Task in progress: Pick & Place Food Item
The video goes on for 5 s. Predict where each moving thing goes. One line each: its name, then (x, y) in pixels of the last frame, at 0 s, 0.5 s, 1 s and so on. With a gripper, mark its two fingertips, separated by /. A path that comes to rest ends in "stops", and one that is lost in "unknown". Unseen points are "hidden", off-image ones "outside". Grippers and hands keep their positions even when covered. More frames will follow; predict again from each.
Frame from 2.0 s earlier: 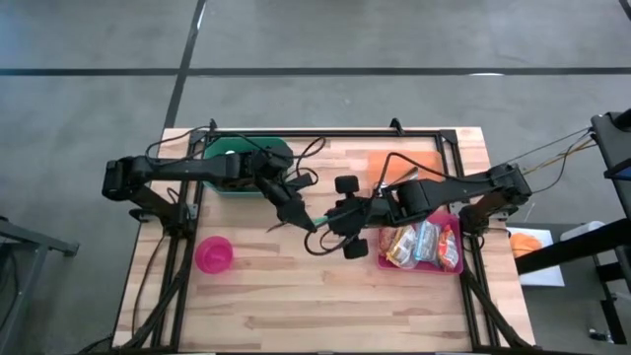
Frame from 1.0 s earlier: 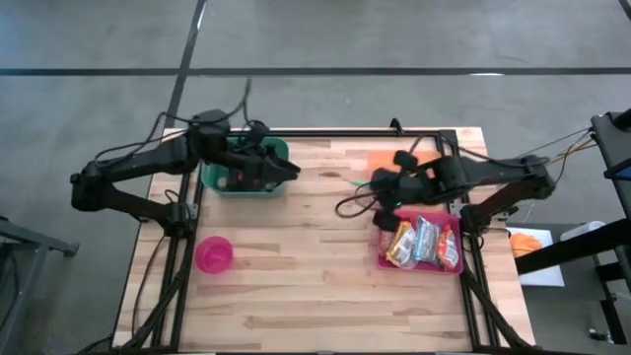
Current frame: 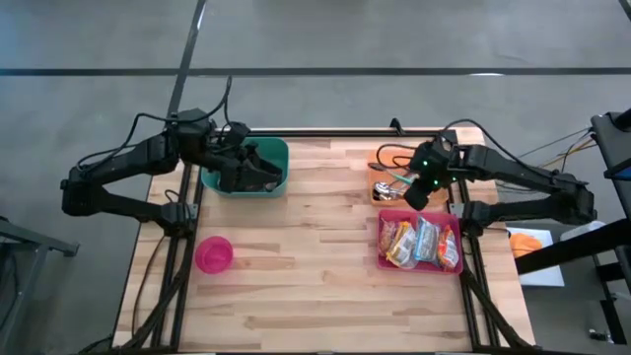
teal-handled spoon: (391, 175) (395, 179) (391, 181) (380, 184) (380, 184) (381, 184) (384, 173) stops
orange tray: (406, 177) (406, 177) (404, 177) (394, 177) stops
robot's left gripper: (282, 173)/(278, 181) (281, 176)/(278, 184) (281, 175)/(278, 184) (281, 175)/(278, 184) (281, 175)/(278, 184) (281, 175)/(278, 184) (281, 176)/(278, 184) (281, 176)/(278, 184) (280, 178)/(277, 187) (271, 176)/(267, 188) (252, 161)/(256, 175)
robot's right gripper: (410, 190)/(412, 188) (410, 192)/(411, 191) (407, 195)/(408, 193) (394, 195)/(395, 193) (394, 199)/(395, 196) (394, 199)/(397, 195) (403, 184)/(407, 179) (399, 182)/(402, 177) (399, 184)/(406, 175) (384, 178)/(392, 169) (397, 182)/(400, 172)

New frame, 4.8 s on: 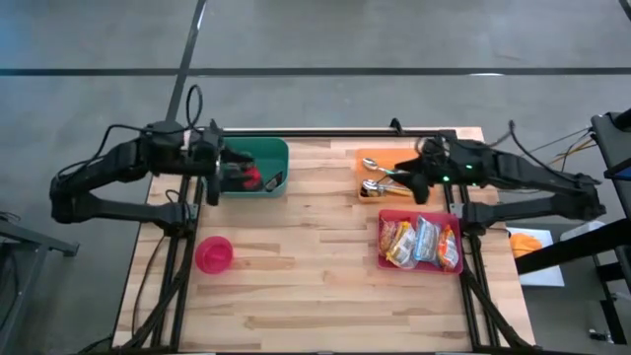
robot's left gripper: (256, 163)/(255, 180) (254, 173)/(257, 186) (242, 186)/(242, 199) (247, 197)/(248, 209) (253, 203)/(252, 216) (252, 209)/(249, 224) stops
robot's right gripper: (388, 176)/(393, 167) (404, 184)/(406, 175) (408, 195)/(406, 183) (410, 206)/(406, 195) (411, 216)/(404, 204) (409, 222)/(402, 211) stops

